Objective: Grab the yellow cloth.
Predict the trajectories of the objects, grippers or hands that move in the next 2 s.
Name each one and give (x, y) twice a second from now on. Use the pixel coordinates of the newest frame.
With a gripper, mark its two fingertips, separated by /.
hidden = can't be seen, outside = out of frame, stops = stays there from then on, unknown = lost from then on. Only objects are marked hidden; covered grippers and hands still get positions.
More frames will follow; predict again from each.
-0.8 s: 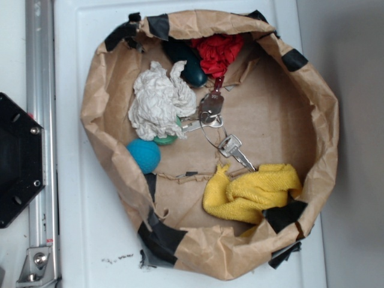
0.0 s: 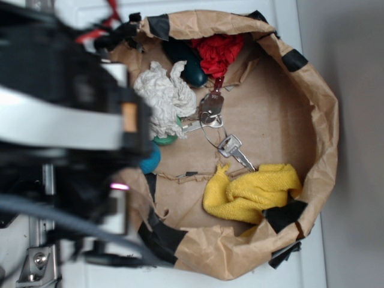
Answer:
black robot gripper: (119, 216)/(119, 77) (204, 205)/(237, 83) (217, 218)/(244, 108) (225, 231)/(248, 136) (235, 232)/(258, 152)

